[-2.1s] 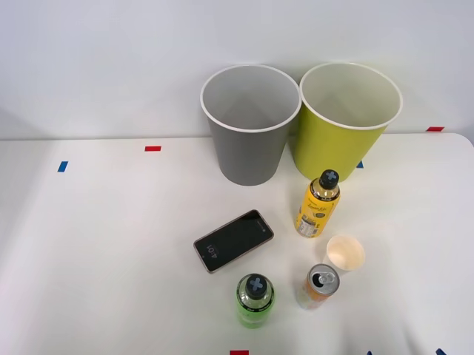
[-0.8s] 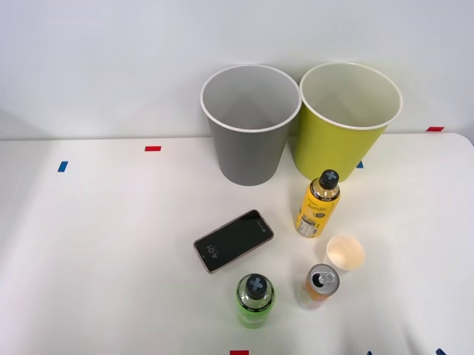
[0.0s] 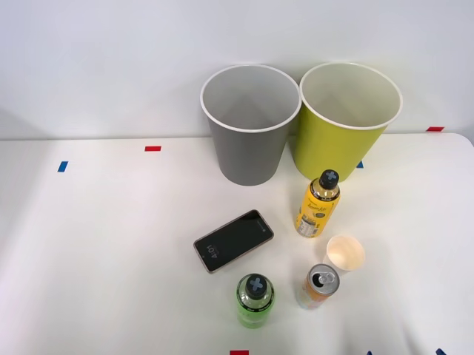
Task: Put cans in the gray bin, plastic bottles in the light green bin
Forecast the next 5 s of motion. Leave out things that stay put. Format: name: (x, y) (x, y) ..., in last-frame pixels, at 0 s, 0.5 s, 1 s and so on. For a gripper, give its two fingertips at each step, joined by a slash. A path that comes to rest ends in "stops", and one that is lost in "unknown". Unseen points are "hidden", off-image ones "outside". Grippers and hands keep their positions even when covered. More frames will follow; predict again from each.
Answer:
robot's right gripper: outside/(437, 354) outside/(437, 354) outside/(437, 352) (371, 354)/(431, 343) (380, 348)/(442, 337) (389, 311)/(448, 300) (379, 281)/(432, 267) (358, 244)/(404, 225) (335, 233)/(376, 210) (325, 222)/(365, 196) (315, 221)/(352, 195)

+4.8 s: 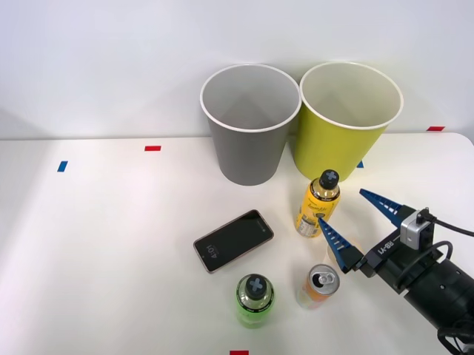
yellow plastic bottle: (318, 206) (318, 206) (318, 206) (318, 206) (318, 206) (317, 205) (313, 198) (308, 180) (318, 128) (344, 67) (356, 46)
robot's right gripper: (321, 221)/(359, 195) (314, 216)/(351, 190) (304, 214)/(339, 187) (298, 211)/(332, 184) (290, 208)/(324, 182) (295, 201)/(320, 183) (301, 191)/(307, 186) (292, 178)/(298, 172) (297, 120)/(305, 115) (331, 48)/(340, 44) (357, 23)/(366, 20)

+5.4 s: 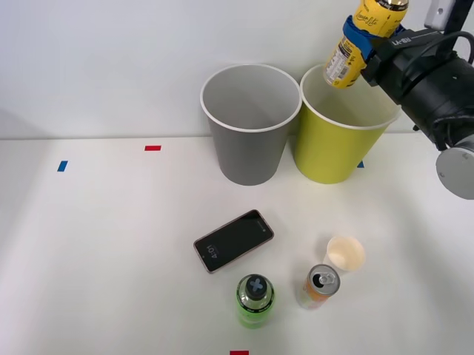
yellow plastic bottle: (366, 29) (359, 33) (330, 124) (331, 131) (344, 135) (339, 126) stops
robot's right gripper: (355, 16)/(364, 14) (350, 22)/(358, 20) (325, 32)/(373, 16) (341, 70)/(395, 43) (409, 149)/(472, 130) (427, 218)/outside (401, 260)/(457, 267) (382, 264)/(438, 271) (366, 296)/(425, 292) outside outside

